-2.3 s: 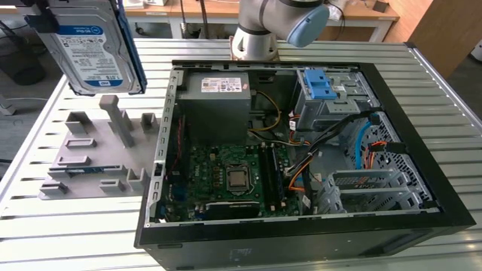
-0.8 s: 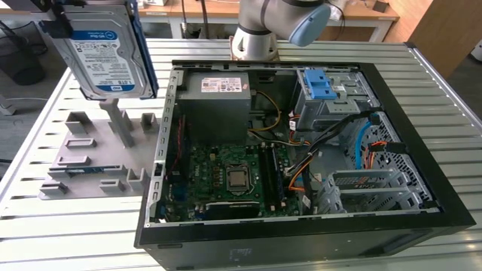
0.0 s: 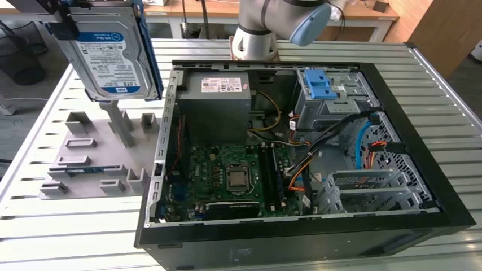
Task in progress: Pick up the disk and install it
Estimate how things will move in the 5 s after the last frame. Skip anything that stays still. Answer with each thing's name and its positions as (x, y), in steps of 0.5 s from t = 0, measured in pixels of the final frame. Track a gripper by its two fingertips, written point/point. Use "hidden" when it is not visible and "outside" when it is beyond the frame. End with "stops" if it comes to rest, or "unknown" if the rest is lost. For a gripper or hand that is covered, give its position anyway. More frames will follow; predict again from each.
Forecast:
hard disk in blue caddy: (108, 52) (109, 53) (113, 55) (117, 57) (124, 59) (130, 60) (136, 62) (143, 63) (149, 64) (156, 65) (160, 65)
gripper: (76, 27)/(69, 39) (77, 27)/(70, 39) (80, 29)/(73, 41) (85, 31)/(78, 44) (88, 34)/(81, 47) (94, 36)/(88, 49) (103, 37)/(96, 49) (112, 37)/(106, 50) (119, 38)/(114, 51) (126, 39)/(121, 52) (130, 39)/(125, 52)

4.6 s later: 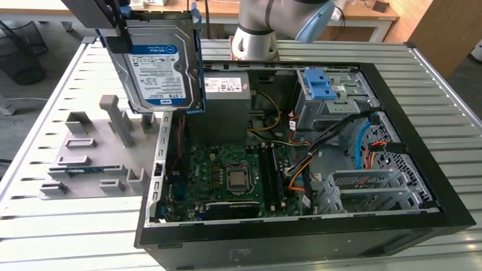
hard disk in blue caddy: (157, 65) (160, 65) (166, 65) (175, 65) (181, 65) (187, 65) (193, 66) (197, 66) (202, 66) (206, 66) (209, 66)
gripper: (127, 39)/(123, 52) (130, 39)/(125, 52) (134, 39)/(130, 52) (144, 40)/(140, 53) (151, 40)/(147, 53) (157, 40)/(154, 53) (163, 40)/(161, 53) (169, 41)/(167, 53) (175, 41)/(173, 53) stops

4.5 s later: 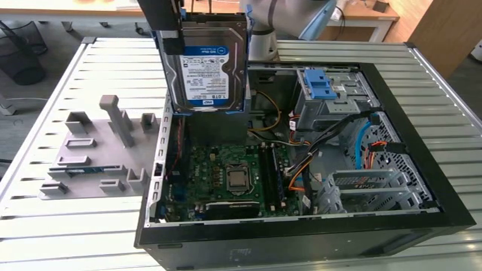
hard disk in blue caddy: (206, 66) (209, 66) (212, 66) (216, 66) (219, 66) (224, 66) (231, 66) (237, 66) (249, 66) (255, 66) (256, 66)
gripper: (177, 41)/(175, 53) (177, 41)/(175, 53) (177, 41)/(175, 53) (180, 41)/(178, 53) (187, 41)/(185, 54) (194, 41)/(193, 54) (199, 41)/(198, 54) (208, 41)/(208, 54) (221, 41)/(221, 54) (227, 41)/(228, 54) (228, 41)/(228, 54)

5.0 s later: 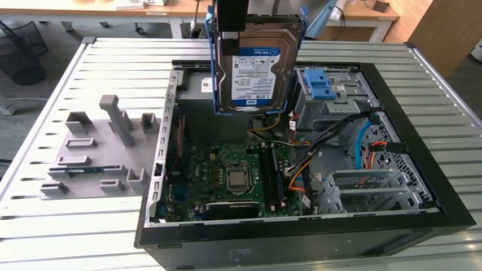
hard disk in blue caddy: (256, 66) (256, 68) (257, 69) (257, 71) (260, 74) (264, 77) (267, 81) (273, 82) (280, 83) (284, 88) (286, 96)
gripper: (228, 41)/(228, 54) (228, 41)/(229, 54) (228, 43)/(229, 56) (228, 47)/(229, 60) (229, 50)/(230, 63) (231, 55)/(231, 69) (238, 56)/(238, 70) (249, 56)/(250, 70) (255, 57)/(257, 71) (256, 63)/(258, 77) (257, 71)/(259, 87)

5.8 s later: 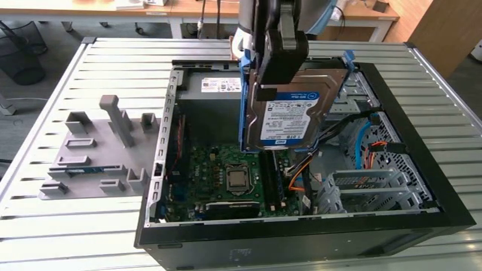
hard disk in blue caddy: (290, 106) (297, 112) (310, 113) (319, 116) (327, 119) (334, 124) (340, 128) (346, 133) (353, 135) (361, 136) (368, 137)
gripper: (260, 82)/(263, 98) (265, 89)/(268, 106) (278, 90)/(282, 107) (292, 91)/(297, 108) (296, 96)/(301, 113) (300, 102)/(305, 120) (309, 104)/(315, 123) (317, 110)/(323, 129) (323, 113)/(330, 132) (332, 114)/(339, 133) (341, 115)/(349, 134)

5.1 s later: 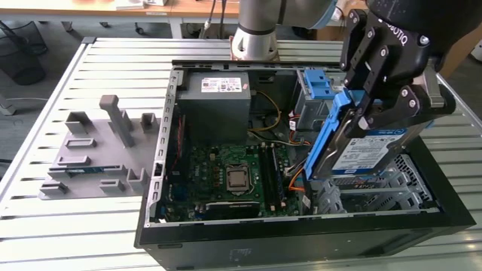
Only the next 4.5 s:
hard disk in blue caddy: (370, 137) (376, 138) (381, 139) (387, 140) (393, 141) (398, 141) (403, 142) (403, 144) stops
gripper: (343, 115)/(351, 134) (350, 116)/(359, 135) (354, 117)/(362, 136) (360, 119)/(369, 137) (368, 120)/(378, 138) (374, 120)/(383, 139) (379, 121)/(388, 139) stops

